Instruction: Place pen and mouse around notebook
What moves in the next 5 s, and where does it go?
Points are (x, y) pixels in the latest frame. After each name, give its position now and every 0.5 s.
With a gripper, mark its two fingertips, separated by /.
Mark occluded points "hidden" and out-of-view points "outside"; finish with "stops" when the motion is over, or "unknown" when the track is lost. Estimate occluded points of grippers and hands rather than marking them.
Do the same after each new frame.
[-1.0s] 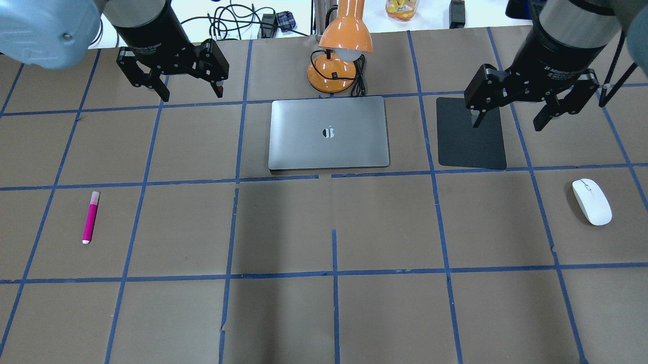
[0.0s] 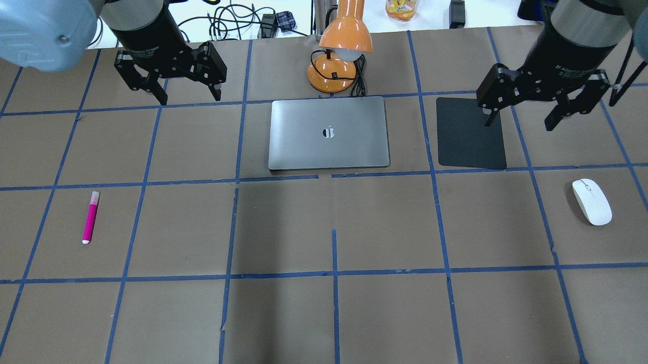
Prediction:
pink pen: (90, 217) (90, 217) (90, 217) (90, 217) (90, 217) (91, 217) (99, 210) (139, 197) (212, 186) (279, 178) (325, 185)
robot's left gripper: (167, 103)/(216, 98) (116, 128)/(163, 123) (72, 164)/(111, 162) (71, 203)/(106, 203) (77, 216)/(107, 217) (92, 218)/(99, 218) (89, 217)/(96, 216) (140, 200)/(146, 197) (213, 190)/(219, 186) (277, 180)/(281, 174) (329, 189)/(331, 183)
robot's right gripper: (488, 123)/(545, 127) (546, 129)/(604, 136) (575, 157)/(628, 159) (607, 179)/outside (618, 189)/outside (614, 188)/outside (607, 191)/outside (602, 195)/(642, 190) (590, 199)/(627, 195) (580, 201)/(615, 197) (578, 201)/(613, 198)

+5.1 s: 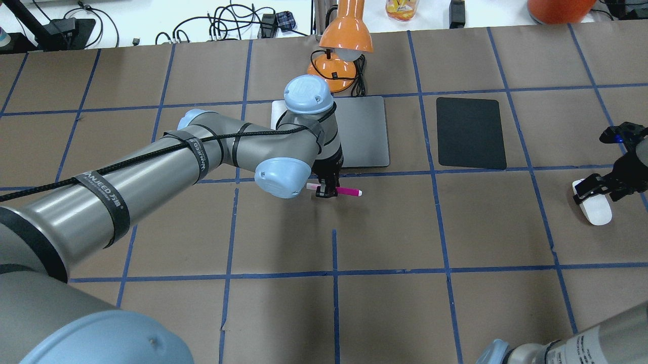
pink pen: (334, 189) (332, 199) (332, 203) stops
white computer mouse: (591, 201) (591, 201) (594, 200) (597, 199) (593, 185) (550, 153) (512, 131) (477, 113) (473, 116) (470, 118) (468, 120)
robot's left gripper: (333, 194)/(335, 188) (332, 204)/(333, 199) (325, 201)/(332, 181) (297, 158)/(323, 128) (240, 131)/(284, 110) (178, 125)/(227, 118) (163, 125)/(212, 121) stops
robot's right gripper: (578, 201)/(612, 199) (578, 202)/(609, 201) (580, 202)/(605, 200) (583, 200)/(606, 198) (581, 184)/(605, 182) (537, 151)/(561, 149) (494, 125)/(517, 125) (463, 114)/(485, 115) (459, 117)/(480, 118) (455, 117)/(488, 118) (463, 111)/(500, 112)

